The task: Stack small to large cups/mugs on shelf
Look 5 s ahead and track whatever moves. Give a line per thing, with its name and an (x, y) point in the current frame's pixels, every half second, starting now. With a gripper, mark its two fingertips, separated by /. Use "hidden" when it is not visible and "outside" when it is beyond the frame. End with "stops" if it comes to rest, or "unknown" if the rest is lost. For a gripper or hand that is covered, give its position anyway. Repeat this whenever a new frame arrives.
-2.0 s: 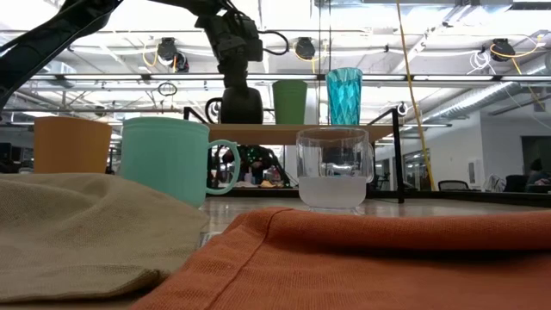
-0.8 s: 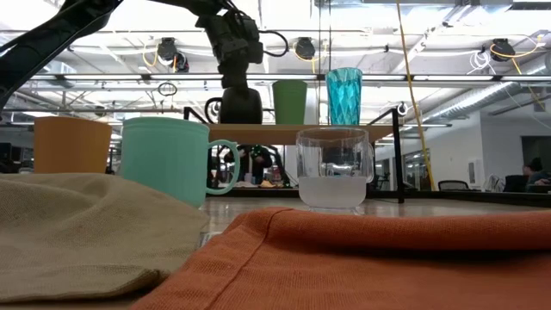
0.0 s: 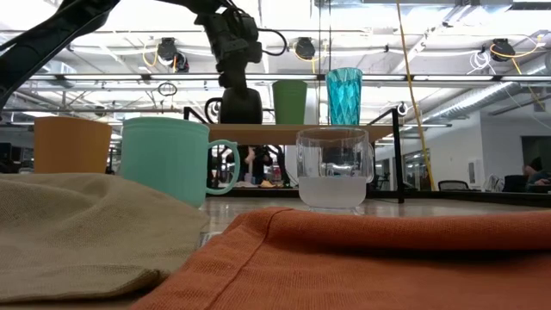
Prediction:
robot's left gripper: (242, 102)/(244, 96) (242, 98)/(244, 91) (238, 61)/(240, 53) outside outside outside (128, 29)/(116, 12) (143, 9)/outside outside outside outside

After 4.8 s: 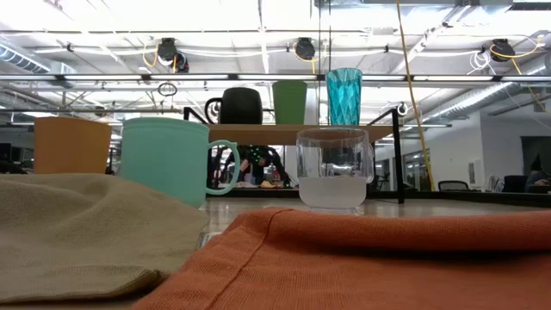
robot's left gripper: outside outside outside outside outside outside (134, 13)/(129, 6) (115, 36)/(93, 1) (85, 78)/(67, 56) (63, 117)/(45, 105) (69, 138)/(52, 133)

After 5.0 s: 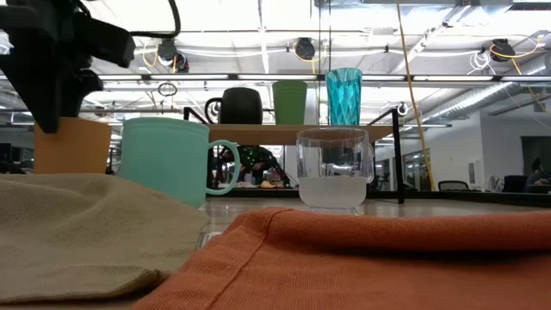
orange plastic cup: (71, 158) (71, 158) (58, 157) (74, 130) (127, 91) (189, 66) (226, 58) (255, 47) (257, 27) (255, 13) (257, 11)
robot's left gripper: (69, 138)/(52, 133) (68, 152)/(51, 149) (49, 150)/(44, 149) (41, 125)/(41, 124) (111, 70)/(111, 70) (197, 51)/(197, 50) (246, 36)/(246, 36) (246, 36)/(246, 36) (243, 9)/(243, 9) outside outside
robot's right gripper: outside outside outside outside outside outside outside outside outside/(372, 3) (321, 2)/(319, 29) (288, 3)/(284, 31)

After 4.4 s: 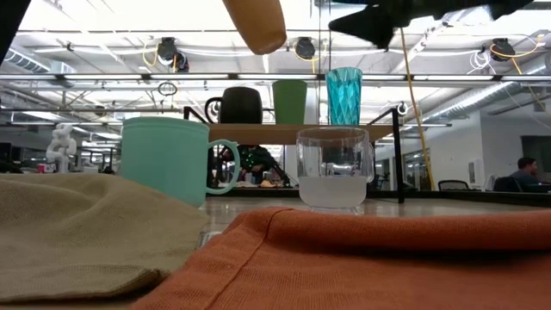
orange plastic cup: (255, 13) (257, 11) (259, 10) (258, 9) (248, 12) (248, 11) (248, 11) (246, 10) (244, 10) (244, 12) (246, 16)
robot's right gripper: outside/(328, 26) outside/(291, 29) outside/(279, 29) (270, 6)/(264, 38) outside/(256, 32) outside/(256, 29) outside/(256, 29) outside/(256, 27) (262, 1)/(256, 25) stops

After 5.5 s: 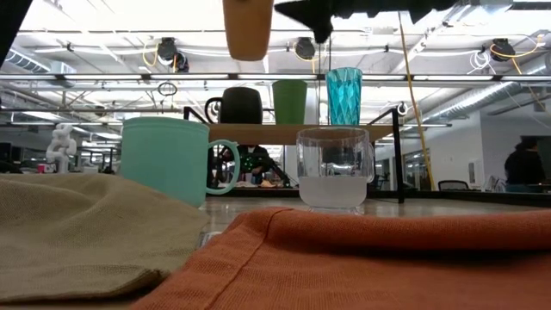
orange plastic cup: (248, 20) (259, 15) (271, 10) (281, 6) (280, 5) (280, 5) (281, 5) (287, 3) (296, 1) (327, 1) (341, 16)
robot's left gripper: (244, 2)/(244, 1) (243, 1)/(242, 1) outside outside outside outside outside outside outside outside outside
robot's right gripper: outside/(276, 5) (283, 2)/(277, 35) (279, 7)/(277, 35) (266, 6)/(264, 36) outside/(264, 31) (267, 2)/(264, 25) (267, 0)/(264, 24) outside/(264, 22) (271, 1)/(272, 20) outside/(316, 10) (324, 25)/(336, 35)

